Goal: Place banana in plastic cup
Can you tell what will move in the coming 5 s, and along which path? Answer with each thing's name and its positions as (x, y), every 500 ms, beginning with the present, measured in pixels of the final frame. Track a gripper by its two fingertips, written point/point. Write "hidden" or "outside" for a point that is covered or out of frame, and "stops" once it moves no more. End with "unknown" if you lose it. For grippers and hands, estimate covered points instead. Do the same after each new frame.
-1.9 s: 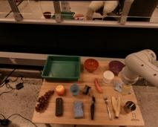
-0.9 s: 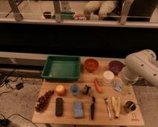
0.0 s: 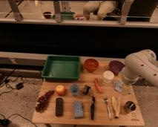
robot's right gripper: (123, 93)/(119, 75) (123, 93)/(119, 75) (123, 93)/(119, 75) (124, 94)/(119, 75) (124, 98)/(120, 78) (122, 102)/(117, 83) (120, 107)/(114, 87) (119, 111)/(113, 90) (118, 112)/(112, 92) (119, 113)/(113, 94) (120, 115)/(113, 96)

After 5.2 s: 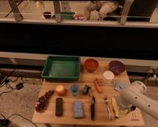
yellow banana: (116, 106) (116, 106) (116, 106) (116, 106) (116, 106) (117, 104) (116, 100) (109, 97) (101, 96) (96, 95) (93, 94)
robot's right gripper: (120, 115)/(113, 96) (121, 115)/(113, 97) (122, 116)/(114, 98) (121, 114)/(115, 100) (119, 109)/(117, 104) (119, 105)/(118, 103) (118, 101)/(118, 100) (110, 96)/(109, 95) (103, 95)/(103, 94) (94, 94)/(94, 93) (94, 94)/(94, 92)

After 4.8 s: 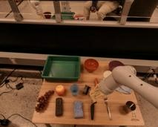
yellow banana: (94, 94) (93, 94) (90, 92) (85, 91) (81, 90) (76, 89) (73, 88) (72, 88) stops
robot's right gripper: (95, 94)/(94, 93) (94, 94)/(94, 92) (91, 92)/(91, 91) (86, 90)/(86, 89) (81, 89)/(81, 88) (76, 89)/(76, 88) (73, 88)/(73, 87) (72, 87)/(71, 86) (72, 87)/(72, 86) (72, 86)/(71, 85) (72, 88)/(70, 83)

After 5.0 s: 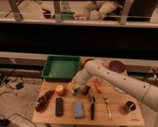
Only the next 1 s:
robot's right gripper: (72, 88)/(70, 83) (75, 93)/(69, 79) (75, 93)/(69, 78)

